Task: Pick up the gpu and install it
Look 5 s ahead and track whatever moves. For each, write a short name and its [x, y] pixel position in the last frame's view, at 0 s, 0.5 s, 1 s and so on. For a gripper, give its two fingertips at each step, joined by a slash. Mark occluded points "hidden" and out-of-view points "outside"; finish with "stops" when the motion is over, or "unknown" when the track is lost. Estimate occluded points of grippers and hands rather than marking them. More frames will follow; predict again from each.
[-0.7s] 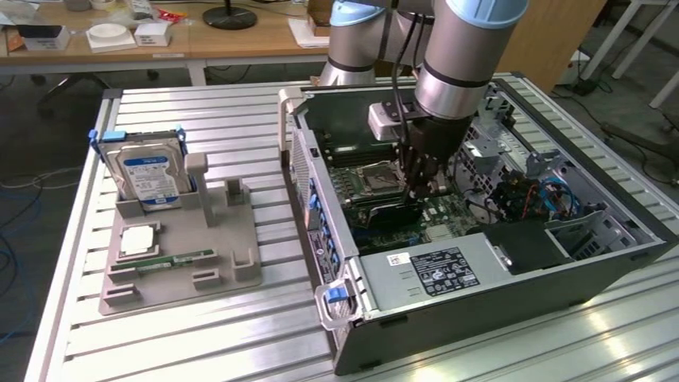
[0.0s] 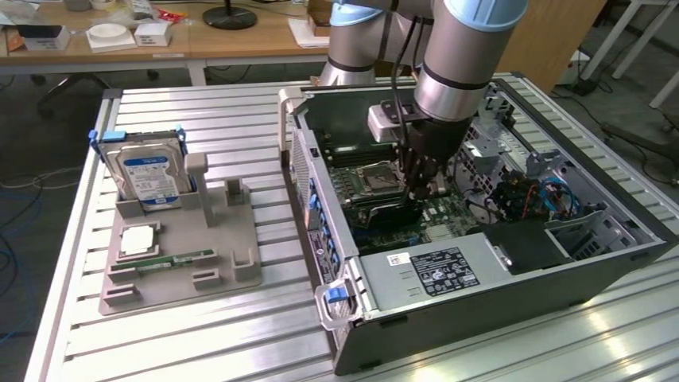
gripper: [407, 204]/[407, 204] [407, 205]/[407, 205] [407, 205]/[407, 206] [408, 202]/[408, 202] [408, 200]/[409, 200] [402, 201]/[402, 201] [397, 202]/[397, 202] [392, 203]/[392, 203] [385, 204]/[385, 204] [382, 205]/[382, 205] [379, 207]/[379, 207]

